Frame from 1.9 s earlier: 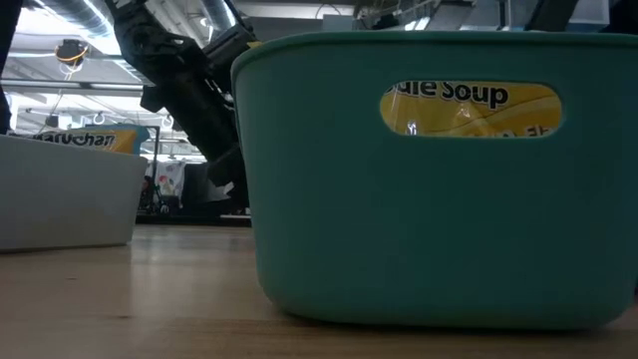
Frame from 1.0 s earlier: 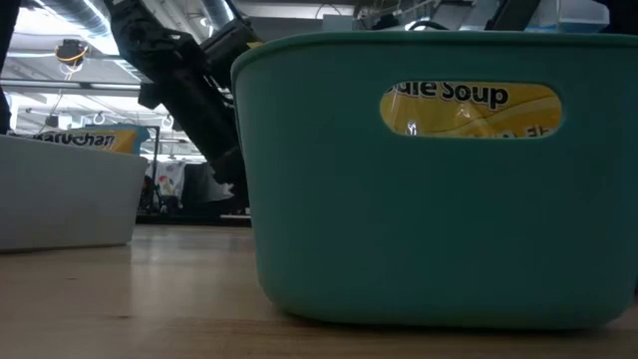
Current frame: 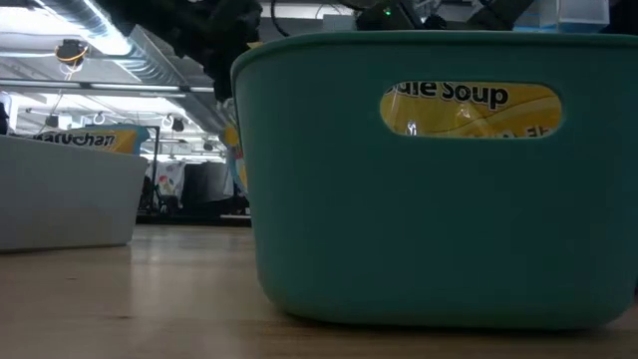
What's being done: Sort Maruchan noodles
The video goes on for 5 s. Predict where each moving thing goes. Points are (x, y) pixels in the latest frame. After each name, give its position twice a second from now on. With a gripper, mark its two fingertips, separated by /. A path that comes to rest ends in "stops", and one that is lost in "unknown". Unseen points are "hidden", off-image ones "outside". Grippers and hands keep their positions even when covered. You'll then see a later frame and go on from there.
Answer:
white plastic bin: (48, 192) (48, 192) (48, 192) (48, 192) (49, 192) (52, 192) (77, 194) (107, 196) (138, 197) stops
yellow and blue Maruchan packet: (257, 158) (243, 130) (225, 109) (176, 63) (120, 58) (55, 113) (78, 140) (123, 161) (167, 182) stops
yellow and blue Maruchan packet: (80, 174) (80, 174) (80, 174) (80, 174) (81, 174) (83, 174) (115, 177) (153, 181) (191, 184) stops
left gripper: (257, 150)/(269, 143) (243, 119)/(254, 114) (224, 95)/(235, 90) (172, 56)/(181, 49) (112, 56)/(122, 49) (40, 116)/(52, 108) (68, 139)/(82, 131) (121, 153)/(138, 145) (174, 168)/(193, 160) (190, 117)/(204, 110) (237, 85)/(250, 77)
right gripper: (309, 155)/(329, 160) (287, 127)/(304, 132) (287, 114)/(308, 119) (304, 108)/(327, 113) (314, 103)/(339, 108) (314, 100)/(339, 105) (311, 97)/(336, 102) (308, 93)/(333, 98) (304, 90)/(329, 95) (324, 80)/(349, 85) (439, 100)/(469, 100)

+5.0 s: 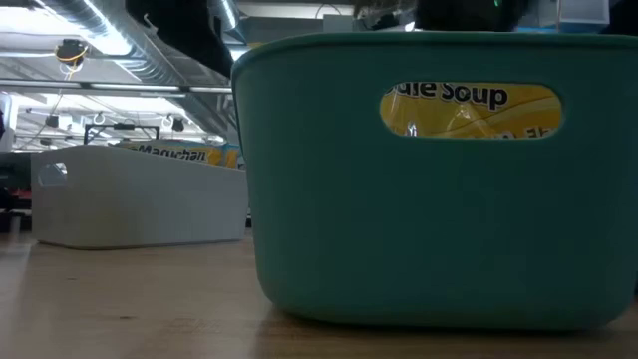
left gripper: (237, 85)/(250, 77) (254, 98)/(273, 88) (268, 102)/(289, 92) (283, 106)/(304, 96) (293, 113)/(317, 103) (290, 132)/(314, 122) (289, 141)/(313, 131) (283, 161)/(307, 153) (278, 185)/(302, 178) (275, 202)/(299, 196) (273, 217)/(296, 212)
right gripper: (439, 100)/(469, 100) (518, 160)/(543, 160) (493, 147)/(517, 147) (469, 135)/(490, 135) (456, 131)/(476, 131) (493, 162)/(513, 162) (490, 166)/(510, 166) (502, 172)/(522, 172) (511, 187)/(531, 187) (498, 199)/(518, 199) (488, 209)/(508, 209)

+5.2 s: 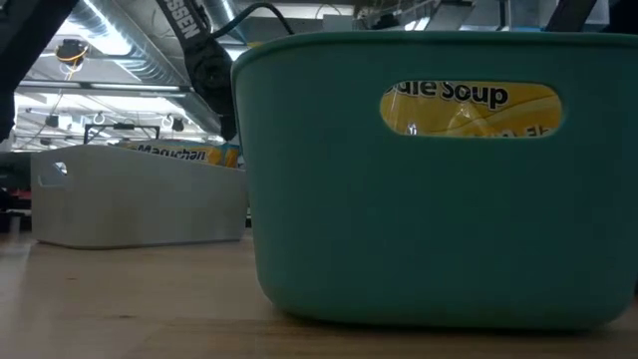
yellow and blue Maruchan packet: hidden hidden hidden hidden hidden hidden hidden hidden (242, 65) (222, 55) (197, 42)
left gripper: (273, 219)/(294, 214) (277, 209)/(290, 204) (284, 160)/(297, 155) (289, 131)/(302, 125) (285, 133)/(298, 126) (283, 133)/(295, 126) (284, 127)/(297, 120) (277, 112)/(290, 105) (251, 55)/(263, 47) (217, 33)/(228, 25) (181, 19)/(192, 12)
right gripper: (488, 209)/(508, 209) (478, 201)/(498, 201) (449, 184)/(469, 184) (390, 157)/(410, 158) (342, 136)/(362, 140) (303, 119)/(323, 124) (299, 115)/(319, 120) (299, 108)/(319, 113) (299, 72)/(321, 81) (263, 58)/(281, 62) (218, 50)/(231, 46)

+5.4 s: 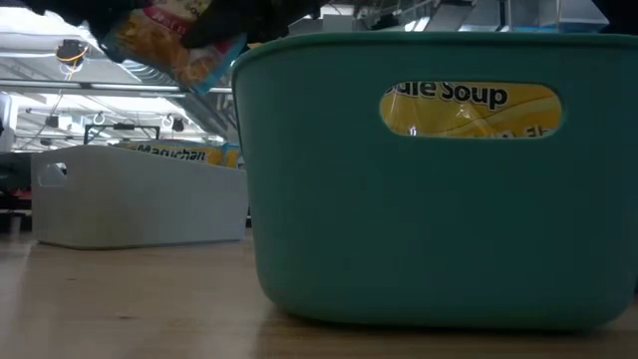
yellow and blue Maruchan packet: (176, 32) (153, 70) (163, 142) (155, 156) (146, 171) (137, 185) stops
left gripper: (153, 8)/(162, 2) (90, 35)/(138, 3) (92, 36)/(138, 5) (109, 42)/(157, 8) (126, 47)/(175, 11) (144, 53)/(194, 14) (186, 95)/(223, 69) (229, 138)/(251, 125) (248, 146)/(276, 133) (259, 148)/(289, 135) (284, 124)/(313, 113)
right gripper: (181, 43)/(190, 33) (154, 86)/(163, 76) (171, 160)/(183, 155) (269, 131)/(288, 128) (366, 103)/(393, 101) (464, 75)/(498, 75) (526, 110)/(558, 110) (588, 145)/(618, 145) (601, 165)/(626, 165) (551, 134)/(572, 134) (463, 113)/(480, 114)

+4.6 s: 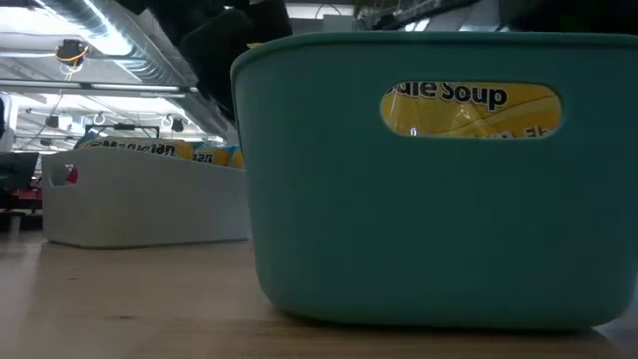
left gripper: (261, 148)/(291, 135) (289, 118)/(319, 108) (314, 150)/(344, 140) (326, 194)/(354, 185) (331, 205)/(355, 197) (334, 199)/(352, 191) (334, 199)/(349, 191) (334, 187)/(348, 179) (328, 147)/(342, 139) (311, 126)/(325, 118) (290, 127)/(304, 119)
right gripper: (538, 125)/(558, 125) (444, 110)/(461, 112) (518, 165)/(536, 165) (512, 172)/(530, 172) (500, 168)/(519, 168) (518, 184)/(538, 184) (518, 197)/(538, 197) (518, 199)/(538, 199) (515, 184)/(538, 184) (494, 157)/(519, 157) (462, 127)/(486, 129)

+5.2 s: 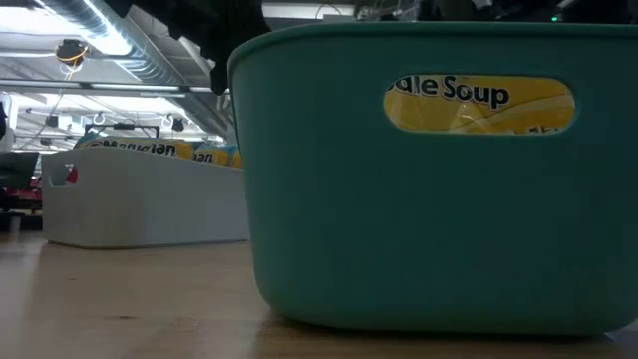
white plastic bin: (150, 197) (150, 197) (150, 197) (150, 197) (150, 197) (139, 198) (116, 198) (106, 198) stops
yellow and blue Maruchan packet: (177, 184) (177, 184) (177, 184) (177, 184) (177, 184) (171, 185) (151, 186) (144, 186) stops
yellow and blue Maruchan packet: hidden hidden (273, 66) (183, 40) (132, 105) (118, 161) (99, 172) (89, 172) stops
yellow and blue Maruchan packet: (202, 185) (202, 185) (202, 185) (202, 185) (202, 185) (194, 186) (171, 187) (163, 187) stops
left gripper: (281, 128)/(295, 120) (291, 105)/(304, 98) (269, 62)/(281, 55) (185, 43)/(195, 35) (121, 112)/(131, 103) (106, 169)/(119, 161) (87, 179)/(102, 172) (88, 137)/(112, 138) (103, 99)/(136, 103) (130, 84)/(169, 76) (147, 76)/(189, 60)
right gripper: (449, 115)/(474, 118) (364, 100)/(389, 105) (329, 80)/(354, 85) (334, 75)/(359, 80) (351, 79)/(376, 84) (362, 80)/(387, 85) (368, 80)/(393, 85) (369, 80)/(394, 85) (381, 77)/(406, 82) (411, 69)/(436, 76) (429, 65)/(454, 72)

